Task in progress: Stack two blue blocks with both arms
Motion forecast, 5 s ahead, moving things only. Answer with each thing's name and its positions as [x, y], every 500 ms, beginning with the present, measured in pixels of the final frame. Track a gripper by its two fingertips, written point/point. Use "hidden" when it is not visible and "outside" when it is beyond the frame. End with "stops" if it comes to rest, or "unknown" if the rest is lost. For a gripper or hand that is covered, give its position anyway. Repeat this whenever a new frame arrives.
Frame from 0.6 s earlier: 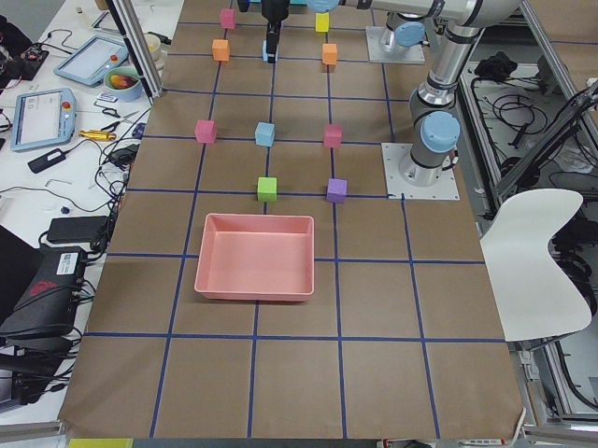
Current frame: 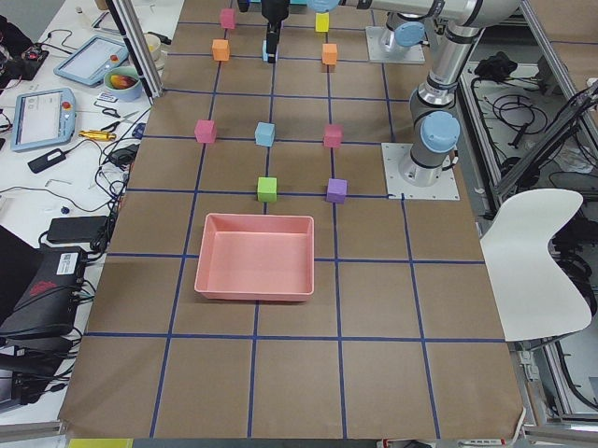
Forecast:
light blue block: [264, 134] [264, 134] [264, 134] [264, 134] [264, 134] [264, 134] [263, 133] [262, 132] [258, 128] [253, 125] [249, 122]
light blue block: [270, 51] hidden hidden hidden hidden [270, 51] [263, 49] [255, 46] hidden hidden hidden
right gripper: [271, 63]/[271, 52] [270, 89]/[270, 79] [269, 115]/[269, 105] [268, 132]/[268, 122] [268, 138]/[268, 127] [268, 143]/[267, 132] [267, 142]/[266, 131] [265, 141]/[265, 130] [261, 138]/[261, 127] [257, 134]/[257, 123] [253, 131]/[253, 120]
left gripper: outside outside outside outside outside [267, 55]/[268, 46] [259, 53]/[259, 44] [249, 51]/[250, 42] [244, 61]/[245, 52] [240, 72]/[241, 63] [235, 82]/[236, 73]

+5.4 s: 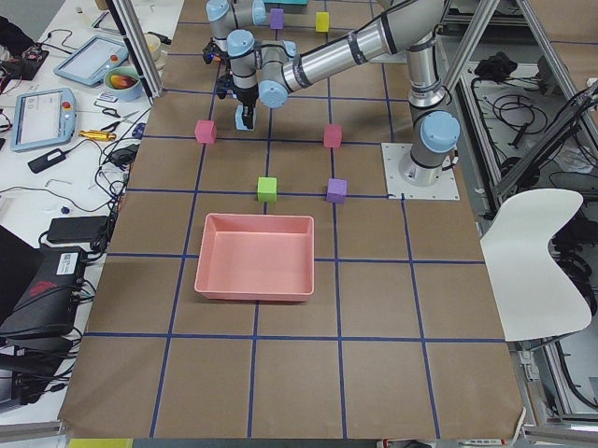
light blue block: [245, 118] [241, 104] [238, 91] [235, 78] [236, 76] stops
right gripper: [249, 127]/[249, 116] [246, 113]/[245, 102] [243, 100]/[242, 89] [240, 87]/[239, 76] [240, 85]/[239, 74] [241, 85]/[241, 74] [243, 84]/[242, 74] [241, 81]/[240, 70] [239, 77]/[238, 66] [243, 70]/[242, 59] [248, 63]/[247, 52]
left gripper: [235, 87]/[236, 77] [236, 87]/[237, 77] [236, 86]/[237, 76] [232, 63]/[233, 53] outside outside outside outside outside outside outside

